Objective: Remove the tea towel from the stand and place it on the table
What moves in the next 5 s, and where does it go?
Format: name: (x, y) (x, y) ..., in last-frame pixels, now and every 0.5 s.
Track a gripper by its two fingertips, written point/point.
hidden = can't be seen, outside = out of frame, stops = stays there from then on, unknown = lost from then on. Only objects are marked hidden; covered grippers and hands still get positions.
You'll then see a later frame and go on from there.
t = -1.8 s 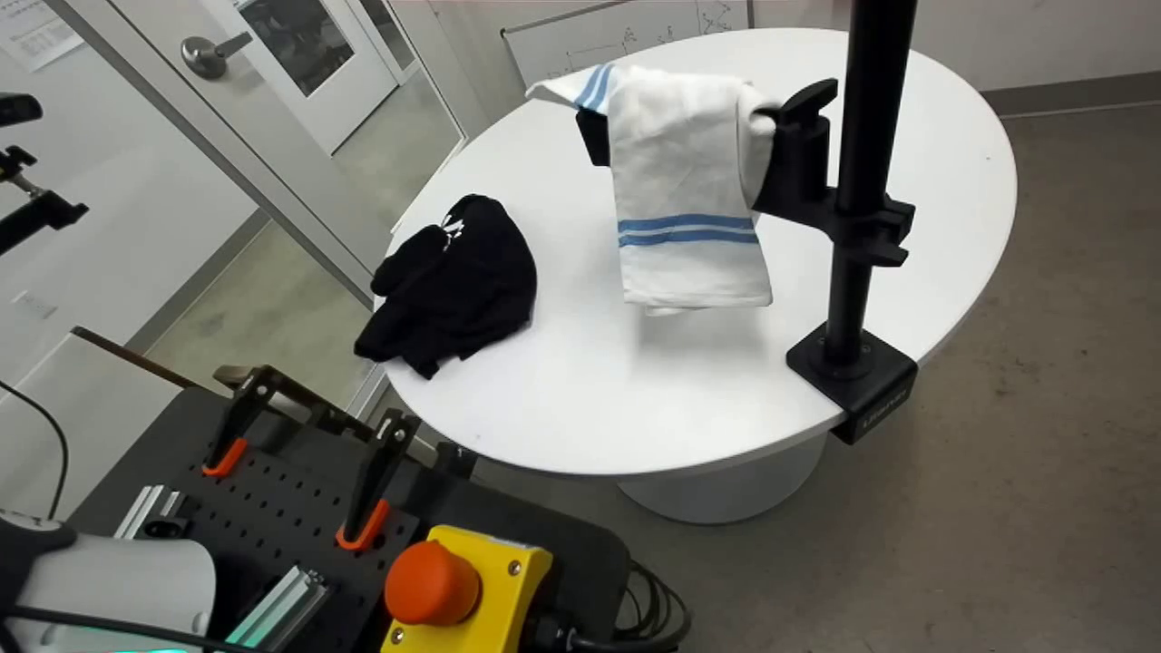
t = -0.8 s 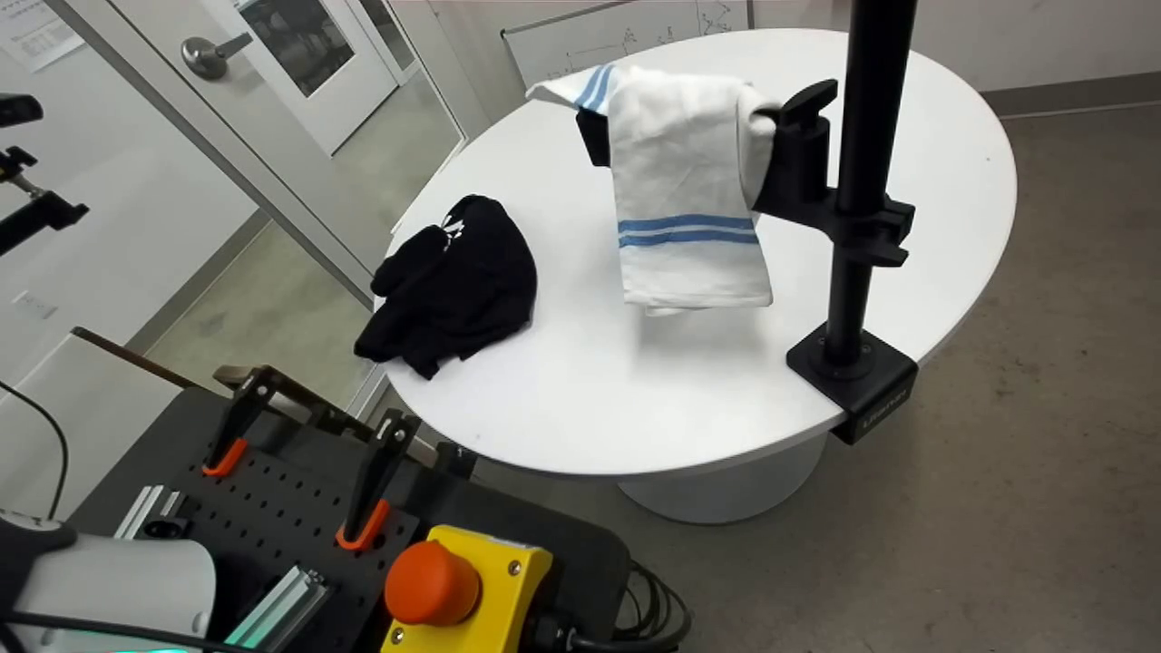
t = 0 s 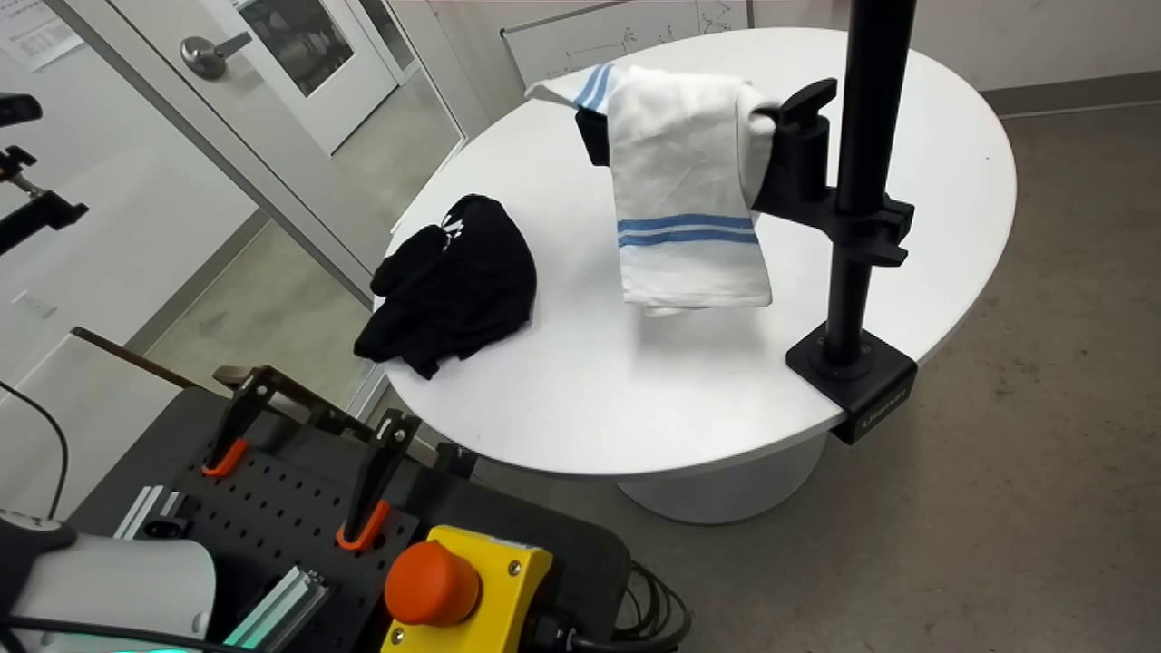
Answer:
gripper: outside outside outside/(562, 6) (679, 41)/(591, 48) (679, 86)/(595, 88) (669, 108)/(619, 108) (639, 116)/(634, 116) (629, 103)/(629, 103) (618, 34)/(617, 34) (644, 26)/(601, 26) (674, 37)/(591, 40)

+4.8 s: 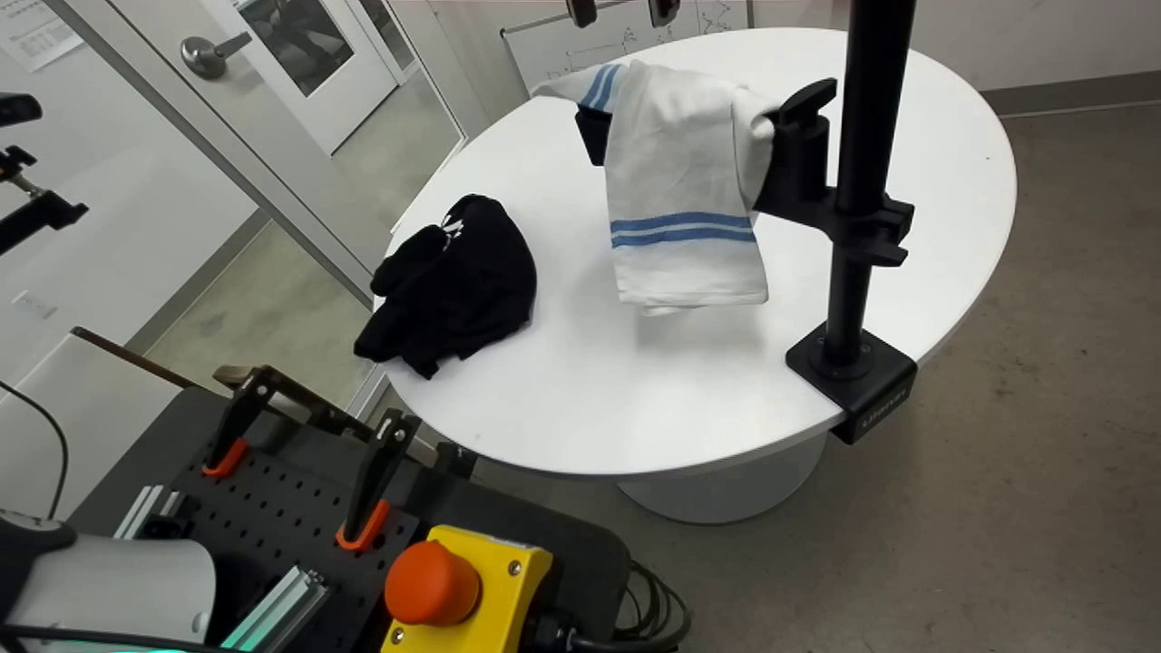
white tea towel with blue stripes: (677, 176) (675, 178) (665, 169) (645, 143) (626, 117) (587, 100) (526, 92) (465, 84) (454, 99) (486, 134) (517, 169)
gripper: (665, 25)/(593, 28) (672, 77)/(595, 75) (656, 119)/(625, 115) (643, 121)/(636, 120) (614, 80)/(608, 79) outside outside outside (367, 1)/(361, 1) (432, 67)/(426, 67) (482, 95)/(476, 95)

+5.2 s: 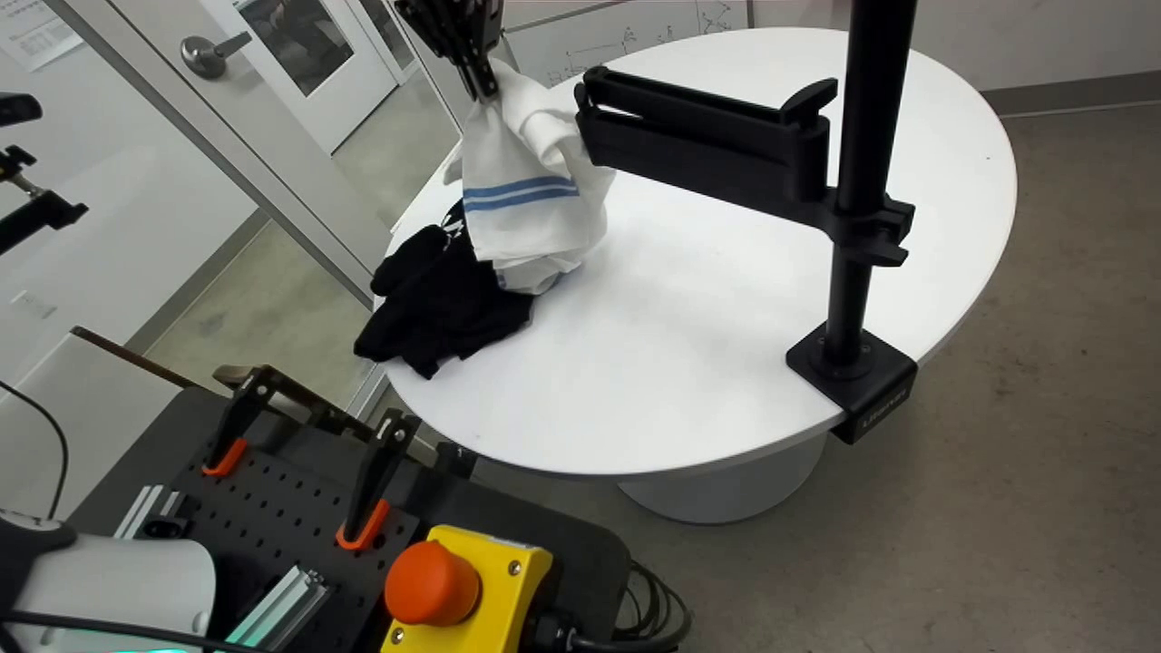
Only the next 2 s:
white tea towel with blue stripes: (530, 183) (536, 191) (560, 208) (579, 229) (579, 229)
gripper: (492, 101)/(487, 101) (491, 118)/(487, 117) (504, 125)/(494, 123) (521, 123)/(489, 114) (512, 88)/(471, 71)

